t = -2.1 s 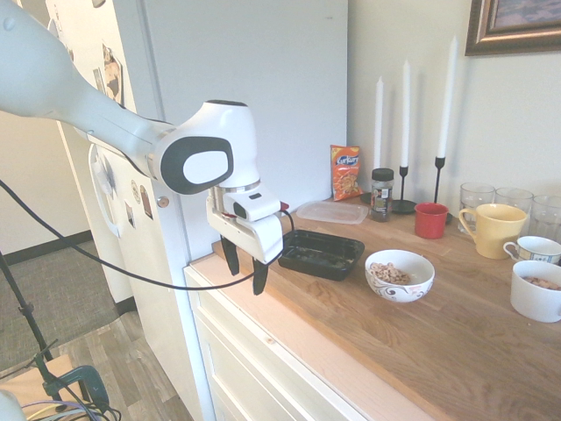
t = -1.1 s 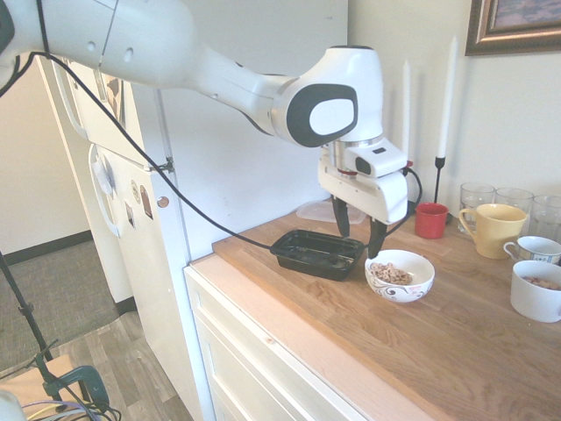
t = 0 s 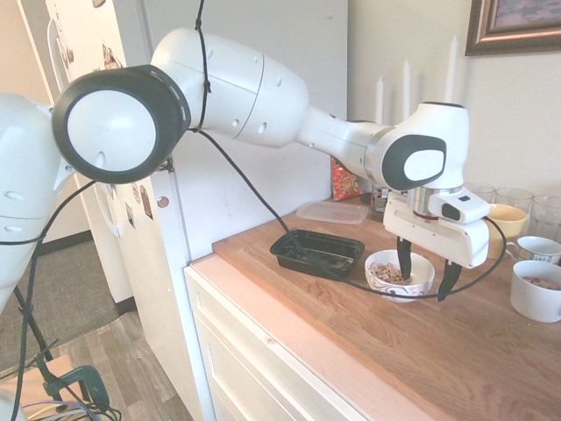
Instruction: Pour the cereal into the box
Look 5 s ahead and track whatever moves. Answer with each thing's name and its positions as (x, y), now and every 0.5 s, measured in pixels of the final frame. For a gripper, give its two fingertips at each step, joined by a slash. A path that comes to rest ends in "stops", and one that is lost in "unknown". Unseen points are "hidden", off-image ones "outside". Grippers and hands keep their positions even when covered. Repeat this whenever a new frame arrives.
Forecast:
white patterned bowl: (400, 275) (400, 275) (400, 275) (396, 273) (391, 271) (389, 259) (389, 246) (381, 235) (363, 229) (345, 223) (338, 225)
robot gripper: (406, 280)/(440, 301) (398, 286)/(426, 310) (396, 286)/(418, 310) (399, 284)/(414, 304) (402, 282)/(412, 298) (403, 268)/(413, 282) (404, 251)/(413, 262) (397, 236)/(406, 245) (377, 226)/(385, 233) (356, 216)/(365, 222) (348, 215)/(357, 218)

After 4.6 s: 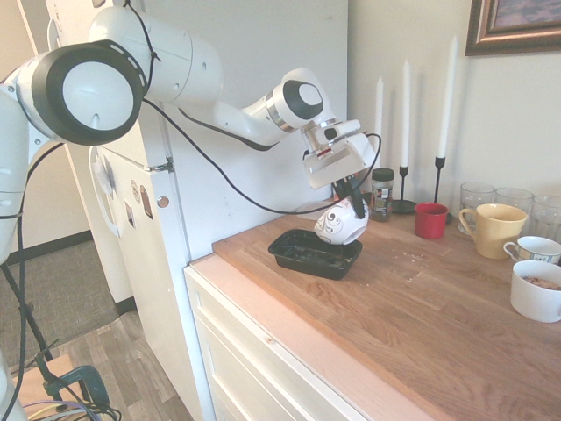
white patterned bowl: (342, 222) (337, 225) (331, 229) (331, 226) (333, 222) (331, 216) (329, 210) (332, 205) (351, 212) (381, 229) (419, 266)
robot gripper: (352, 214)/(361, 219) (347, 215)/(355, 218) (342, 216)/(350, 217) (338, 209)/(346, 207) (337, 203)/(345, 199) (332, 195)/(341, 190) (331, 190)/(340, 186) (341, 189)/(349, 190) (367, 206)/(375, 213) (400, 233)/(408, 244) (433, 276)/(441, 290)

